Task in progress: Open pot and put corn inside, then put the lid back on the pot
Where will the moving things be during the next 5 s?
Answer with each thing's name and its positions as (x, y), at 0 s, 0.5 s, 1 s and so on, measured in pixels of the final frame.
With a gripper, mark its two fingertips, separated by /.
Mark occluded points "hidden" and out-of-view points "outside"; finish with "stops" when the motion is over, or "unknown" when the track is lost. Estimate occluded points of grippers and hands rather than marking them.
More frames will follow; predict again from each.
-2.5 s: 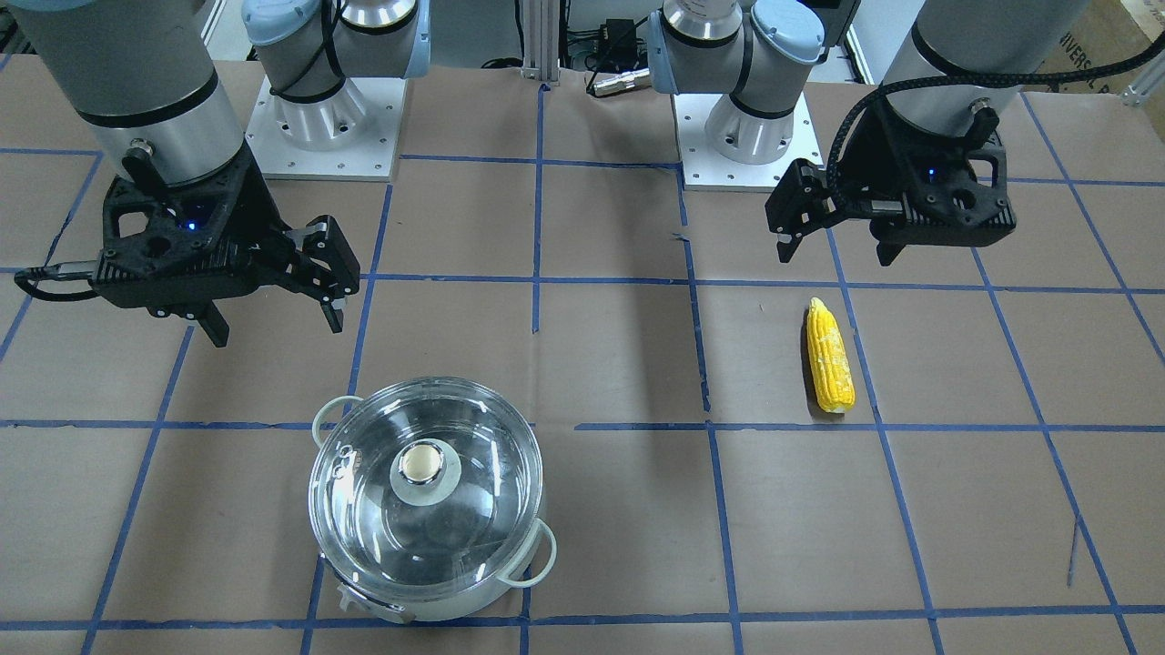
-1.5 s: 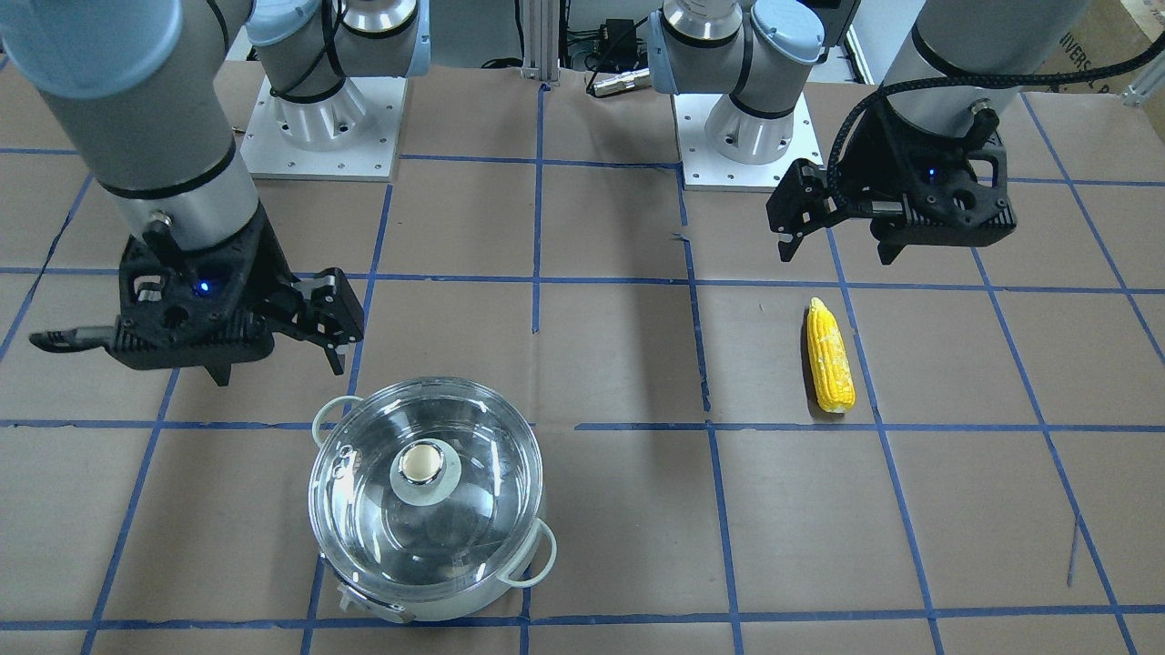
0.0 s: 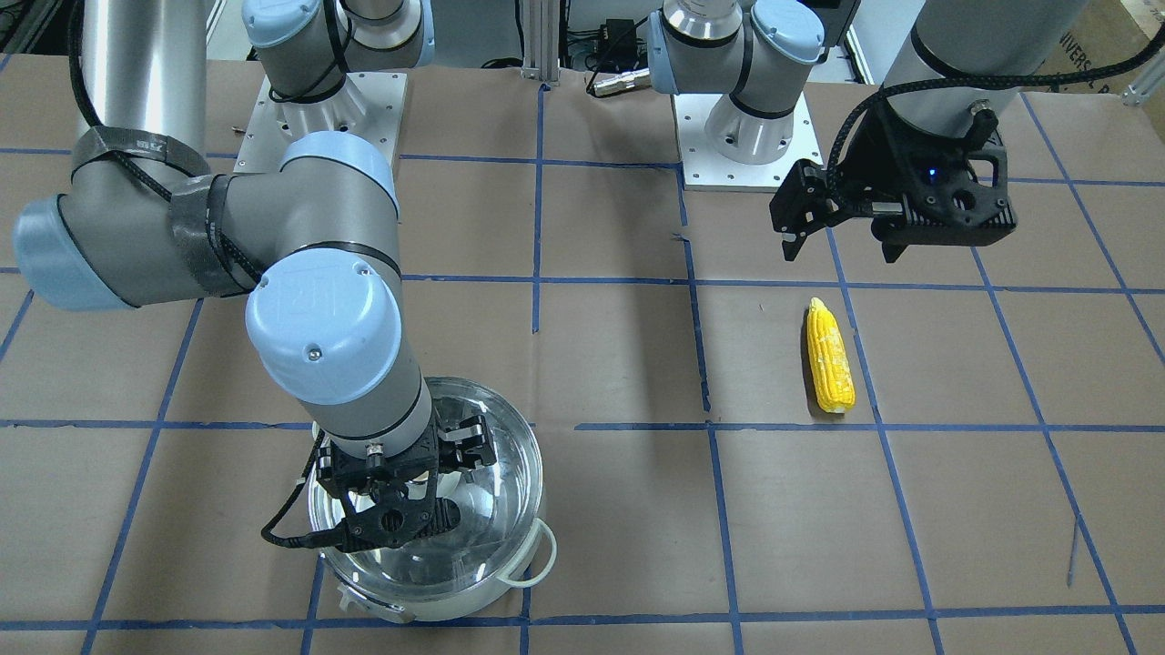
glass pot lid: (426, 482) (410, 472) (394, 462) (347, 411) (293, 349) (238, 287) (244, 290) (268, 312) (272, 303) (273, 290) (273, 290)
yellow corn cob: (830, 357) (830, 357) (830, 357) (830, 357) (830, 357) (830, 357) (830, 357) (830, 357) (807, 361) (779, 367) (676, 407)
robot's left gripper: (882, 256)/(790, 255) (881, 255)/(790, 254) (881, 254)/(790, 252) (878, 254)/(788, 251) (878, 282)/(797, 273) (892, 361)/(823, 351) (871, 385)/(809, 375) (846, 379)/(803, 372) (840, 375)/(820, 372) (796, 385)/(775, 384) (694, 423)/(671, 422)
robot's right gripper: (462, 470)/(381, 486) (449, 464)/(394, 474) (427, 448)/(378, 457) (321, 354)/(264, 363) (237, 255)/(182, 259) (240, 239)/(186, 243) (283, 269)/(231, 274) (291, 280)/(239, 284) (286, 254)/(233, 258) stops

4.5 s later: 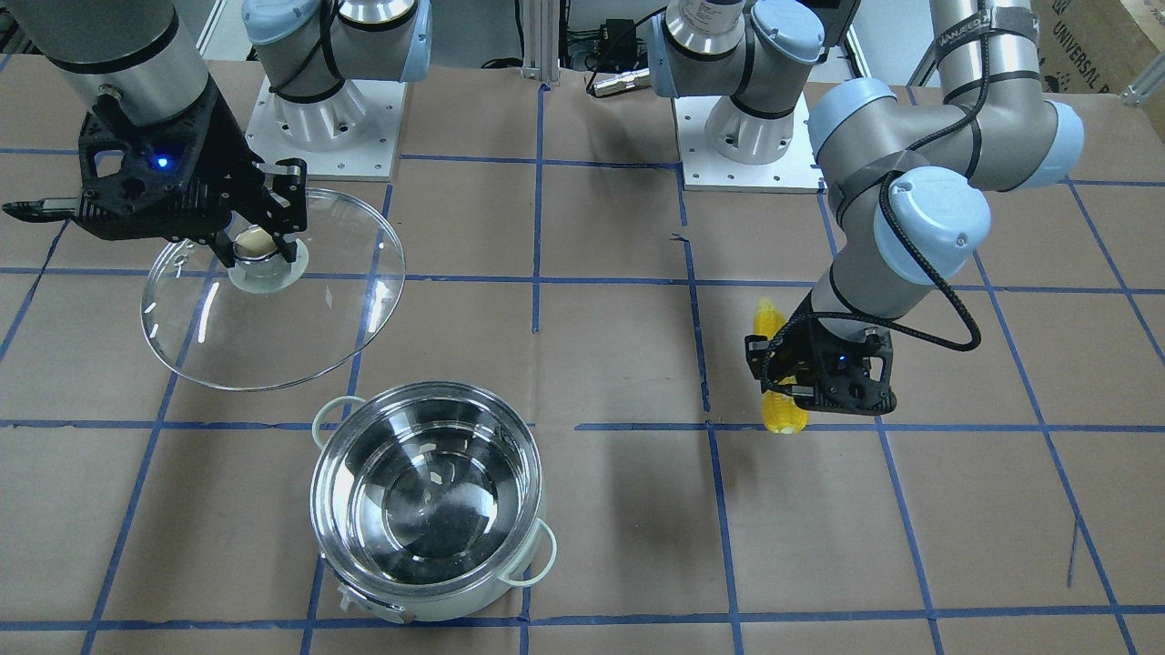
glass pot lid: (273, 289) (272, 290) (272, 290) (271, 291) (271, 296) (271, 301) (299, 343) (353, 418) (406, 491) (416, 490) (425, 490)
yellow corn cob: (777, 368) (669, 410) (560, 452) (452, 494) (433, 498) (415, 501) stops
robot's left gripper: (790, 388)/(769, 386) (685, 426)/(662, 425) (545, 473)/(520, 472) (475, 496)/(449, 496) (492, 502)/(423, 499) (555, 501)/(467, 490) (727, 426)/(639, 413) (830, 311)/(740, 302) (848, 269)/(755, 264) (869, 261)/(777, 263) (886, 260)/(794, 260)
robot's right gripper: (290, 256)/(238, 260) (291, 257)/(238, 262) (289, 258)/(237, 262) (288, 258)/(236, 262) (289, 259)/(237, 263) (289, 277)/(236, 280) (361, 376)/(310, 382) (398, 455)/(348, 464) (428, 467)/(379, 478) (448, 468)/(401, 479) (453, 468)/(407, 479)

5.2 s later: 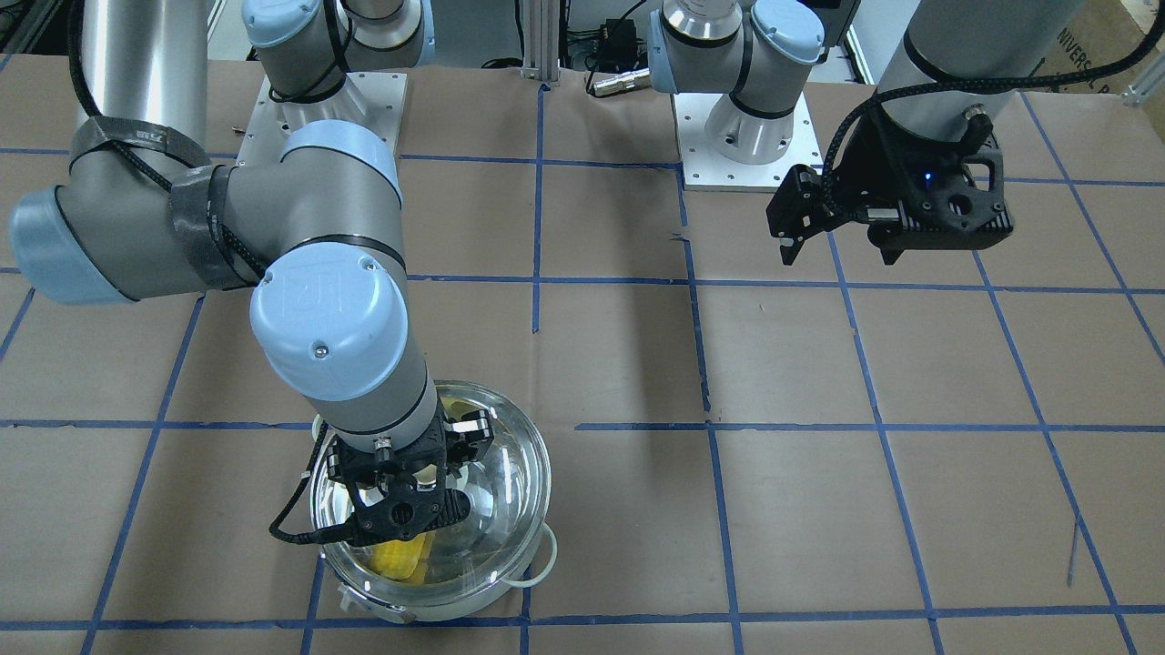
robot's right gripper: (452, 468)/(405, 479) (448, 468)/(402, 479) (445, 469)/(399, 480) (441, 468)/(395, 479) (448, 466)/(381, 482) (456, 464)/(368, 484) (434, 496)/(344, 516) (430, 497)/(343, 516) (420, 493)/(332, 511) (416, 501)/(324, 519) (394, 437)/(296, 452)

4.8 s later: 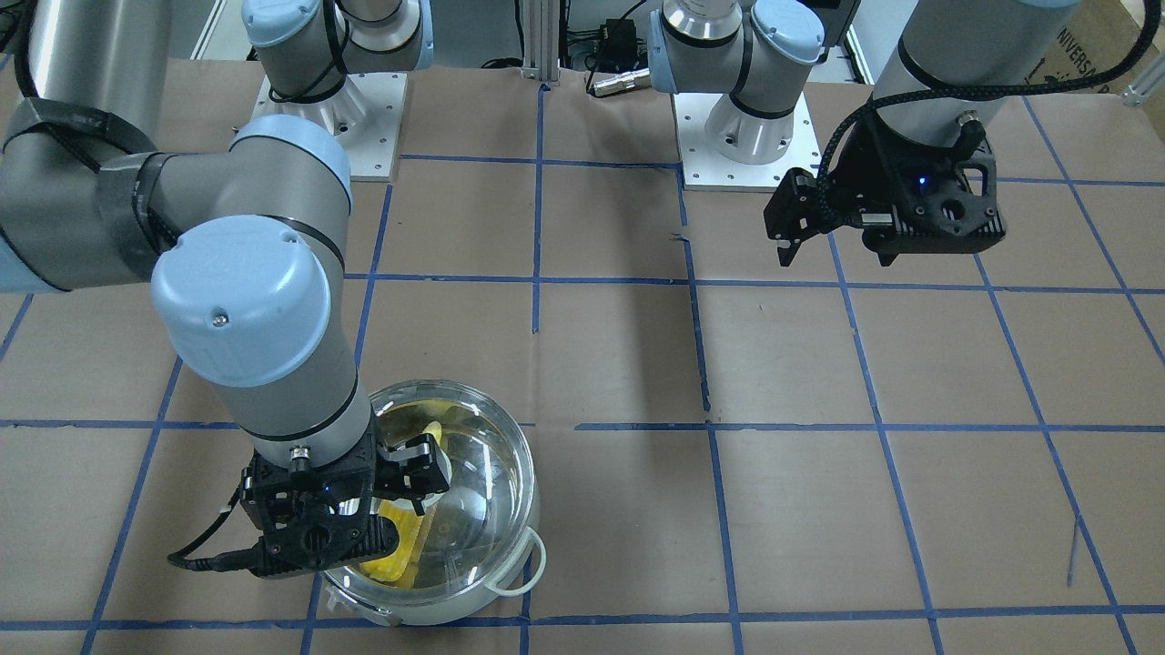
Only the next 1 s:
robot's right gripper: (408, 487)/(311, 505) (343, 341)/(239, 349) (319, 285)/(220, 288)

